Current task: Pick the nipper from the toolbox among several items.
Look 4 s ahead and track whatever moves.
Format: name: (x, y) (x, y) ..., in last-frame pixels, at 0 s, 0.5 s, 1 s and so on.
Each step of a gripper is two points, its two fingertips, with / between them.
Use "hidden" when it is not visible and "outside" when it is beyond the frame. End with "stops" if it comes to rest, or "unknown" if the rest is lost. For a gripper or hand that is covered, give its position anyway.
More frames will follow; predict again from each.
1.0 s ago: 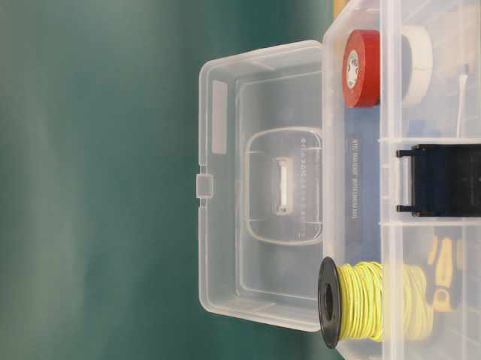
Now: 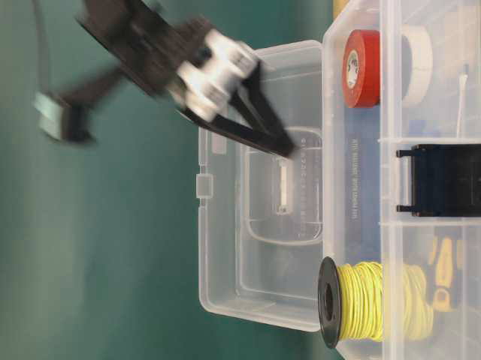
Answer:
blue-handled nipper: (425, 184) (425, 184) (425, 184) (387, 181) (282, 168) (343, 136) (479, 120) hidden hidden
black robot gripper: (289, 157)/(295, 149) (398, 176)/(404, 165) (417, 177)/(423, 156) (381, 169)/(386, 157) (274, 150)/(279, 136) (328, 120)/(334, 100) (479, 121)/(479, 94) (445, 127)/(453, 90) (319, 110)/(352, 75)

